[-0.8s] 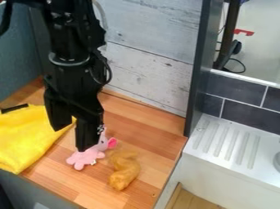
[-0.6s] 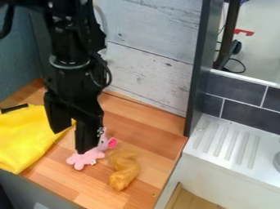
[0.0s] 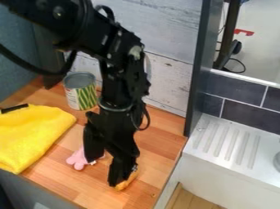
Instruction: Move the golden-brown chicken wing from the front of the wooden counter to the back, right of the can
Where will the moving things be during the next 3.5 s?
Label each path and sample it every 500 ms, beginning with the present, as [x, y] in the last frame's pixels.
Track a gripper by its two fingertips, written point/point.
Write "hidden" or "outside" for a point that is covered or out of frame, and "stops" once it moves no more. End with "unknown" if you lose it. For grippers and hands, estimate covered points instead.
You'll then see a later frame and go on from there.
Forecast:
golden-brown chicken wing: [124, 170] [124, 170] [125, 171] [128, 162] [127, 142] [126, 121] [125, 109] [124, 110]
black robot gripper: [94, 160]/[117, 185] [98, 174]/[121, 198] [105, 182]/[122, 200] [111, 177]/[126, 191] [112, 156]/[127, 168] [112, 134]/[127, 142] [112, 121]/[126, 127] [110, 122]/[125, 127]

